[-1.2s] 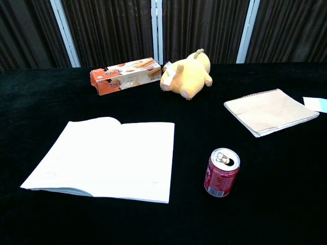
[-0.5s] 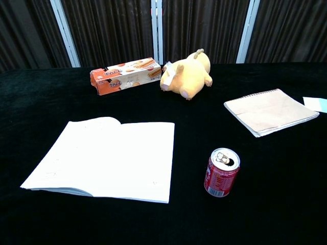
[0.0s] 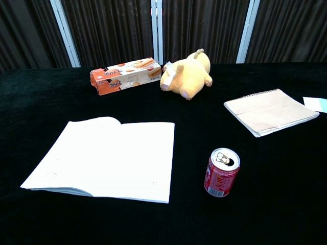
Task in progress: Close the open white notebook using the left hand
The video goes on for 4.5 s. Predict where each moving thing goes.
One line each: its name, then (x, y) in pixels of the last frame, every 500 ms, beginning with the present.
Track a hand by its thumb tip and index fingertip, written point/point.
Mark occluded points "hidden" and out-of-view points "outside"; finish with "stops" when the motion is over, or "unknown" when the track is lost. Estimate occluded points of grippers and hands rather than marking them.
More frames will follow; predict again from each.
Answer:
white notebook: (108, 158) (108, 158) (108, 158) (108, 158) (111, 155) (113, 149) (120, 146) (132, 151) (141, 158) (141, 158)
left robot hand: outside (16, 189)/(47, 121) (32, 192)/(61, 129) (47, 192)/(76, 135) (55, 182)/(82, 132) (61, 164)/(86, 118) (74, 149)/(99, 97) (87, 141)/(111, 84) (59, 145)/(82, 80) (14, 154)/(36, 77)

